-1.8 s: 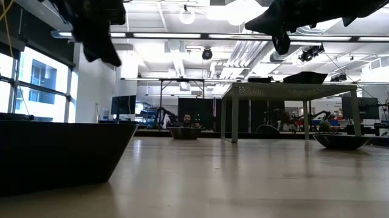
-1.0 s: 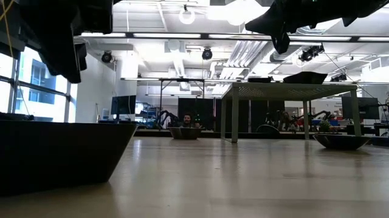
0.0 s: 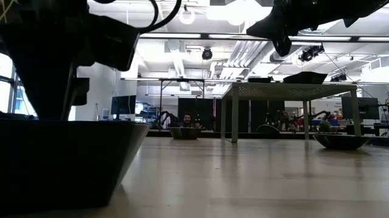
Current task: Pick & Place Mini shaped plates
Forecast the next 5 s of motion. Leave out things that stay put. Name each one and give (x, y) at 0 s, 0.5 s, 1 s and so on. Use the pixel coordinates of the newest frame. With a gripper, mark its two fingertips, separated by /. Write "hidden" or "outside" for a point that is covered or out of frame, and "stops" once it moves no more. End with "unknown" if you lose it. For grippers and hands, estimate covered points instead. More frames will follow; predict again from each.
black square bowl: (53, 163) (53, 163) (53, 163) (67, 162) (57, 130) (130, 90) (150, 94) (216, 117) (225, 131) (229, 135) (233, 139)
robot's left gripper: (60, 138)/(58, 130) (60, 123)/(57, 116) (70, 121)/(57, 99) (70, 142)/(65, 133) (61, 133)/(61, 132) (123, 85)/(123, 85) (141, 89)/(141, 89) (198, 112)/(198, 112) (207, 120)/(209, 118) (198, 88)/(198, 87) (165, 73)/(165, 73)
robot's right gripper: (247, 32)/(247, 33) (247, 34)/(247, 35) (247, 34)/(247, 34) (247, 35)/(247, 35) (247, 35)/(247, 35) (247, 31)/(247, 31) (254, 19)/(254, 19) (255, 23)/(255, 23) (257, 31)/(257, 31) (270, 40)/(270, 40) (269, 88)/(271, 91)

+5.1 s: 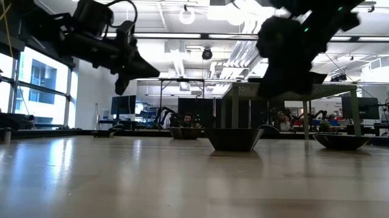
black square bowl: (234, 139) (239, 100) (245, 60) (250, 21) (293, 18) (308, 56) (301, 75) stops
robot's left gripper: (160, 74)/(160, 74) (156, 78)/(156, 78) (156, 80)/(156, 80) (156, 80)/(156, 80) (156, 80)/(156, 80) (156, 80)/(156, 80) (156, 80)/(156, 80) (156, 81)/(156, 81) stops
robot's right gripper: (260, 95)/(262, 99) (252, 133)/(255, 136) (246, 110)/(246, 111) (261, 34)/(261, 35) (306, 25)/(306, 25) (323, 55)/(323, 55) (314, 72)/(315, 72) (312, 56)/(318, 59) (317, 41)/(317, 41) (316, 50)/(316, 51) (350, 69)/(350, 69)

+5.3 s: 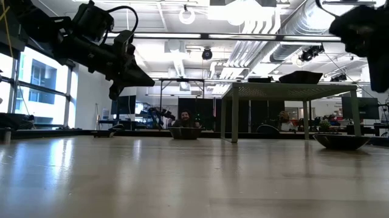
shallow round black plate: (342, 142) (336, 141) (331, 141) (326, 141) (321, 142) (324, 144) (323, 145) (323, 144) (310, 123) (276, 60) (266, 59)
robot's right gripper: (377, 91)/(380, 92) (349, 124)/(367, 128) (357, 140)/(376, 143) (349, 138)/(351, 138) (338, 134)/(338, 134) (317, 124)/(318, 126) (337, 119)/(348, 126) (343, 140)/(351, 145) (328, 123)/(329, 123) (263, 33)/(263, 33) (269, 57)/(269, 57)

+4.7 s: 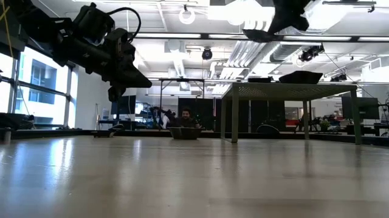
shallow round black plate: (262, 35) (269, 75) (272, 79) stops
black square bowl: (185, 133) (185, 133) (185, 133) (185, 133) (185, 133) (185, 133) (185, 133) (185, 133) (183, 130) (179, 109) (189, 95)
robot's left gripper: (151, 85)/(151, 85) (151, 85)/(151, 85) (151, 85)/(151, 85) (152, 85)/(152, 85) (153, 85)/(153, 85) (152, 78)/(152, 78) (162, 101)/(165, 98) (168, 122)/(173, 119) (169, 130)/(171, 129) (161, 107)/(161, 107) (170, 85)/(170, 85)
robot's right gripper: (268, 34)/(268, 34) (272, 70)/(272, 70) (274, 76)/(274, 76) (274, 76)/(274, 76) (275, 69)/(275, 70) (256, 38)/(256, 39) (251, 28)/(251, 28) (247, 22)/(247, 22) stops

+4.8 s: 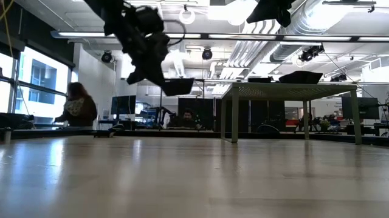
black square bowl: (177, 87) (208, 107) (237, 126) (250, 136) (250, 140) (250, 140) (252, 135) (248, 131) (259, 62) (291, 57) (299, 65)
robot's left gripper: (163, 88)/(163, 88) (194, 92)/(195, 92) (213, 123)/(213, 123) (214, 120)/(220, 115) (198, 68)/(198, 67) (168, 73)/(168, 73) (157, 83)/(157, 83) (157, 82)/(157, 82) (157, 81)/(157, 81) (159, 77)/(159, 77) (159, 77)/(159, 77)
robot's right gripper: (247, 22)/(247, 22) (245, 22)/(245, 22) (243, 17)/(243, 17) (243, 10)/(243, 11) (252, 10)/(252, 10) (283, 82)/(284, 84) (263, 124)/(267, 128) (256, 131)/(256, 131) (257, 62)/(257, 62) (304, 49)/(304, 49) (305, 64)/(305, 64)

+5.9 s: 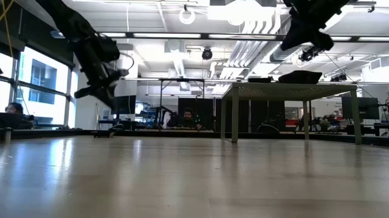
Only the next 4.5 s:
small black rectangular dish: (103, 134) (103, 134) (103, 134) (107, 133) (114, 131) (144, 101) (196, 102) (210, 135) (208, 144) (208, 144)
robot's left gripper: (116, 106)/(116, 106) (96, 124)/(104, 124) (93, 129)/(100, 130) (94, 131)/(100, 131) (104, 127)/(105, 127) (134, 97)/(134, 97) (187, 100)/(187, 100) (198, 129)/(198, 129) (194, 126)/(197, 121) (181, 75)/(181, 75)
robot's right gripper: (282, 49)/(283, 50) (270, 47)/(271, 47) (269, 45)/(269, 45) (269, 44)/(269, 44) (269, 43)/(269, 43) (267, 40)/(267, 40) (266, 37)/(266, 37) (266, 36)/(266, 36) (266, 35)/(266, 35) (264, 27)/(264, 28)

